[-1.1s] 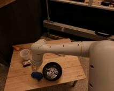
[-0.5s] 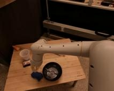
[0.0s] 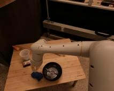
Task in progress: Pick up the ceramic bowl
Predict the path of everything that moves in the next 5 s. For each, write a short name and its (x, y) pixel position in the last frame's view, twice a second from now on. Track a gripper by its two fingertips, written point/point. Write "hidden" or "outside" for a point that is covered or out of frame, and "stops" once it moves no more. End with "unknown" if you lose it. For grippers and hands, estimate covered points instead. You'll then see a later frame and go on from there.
robot's right gripper: (34, 71)/(33, 71) (34, 71)/(33, 71) (34, 71)/(33, 71) (43, 69)/(42, 68) (58, 70)/(57, 69) (67, 73)/(62, 71) (70, 73)/(58, 68) (65, 70)/(53, 66) (64, 70)/(52, 66) (64, 71)/(53, 68) (64, 70)/(54, 70)

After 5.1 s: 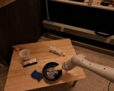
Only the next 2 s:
black ceramic bowl: (52, 72) (52, 72) (50, 72) (48, 72) (47, 72)
blue sponge: (37, 76) (37, 76) (36, 76) (34, 76) (34, 76)
robot's right gripper: (64, 70)/(54, 69) (61, 71)/(51, 70) (59, 71)/(52, 71) (57, 71)/(56, 71) (56, 71)/(56, 71)

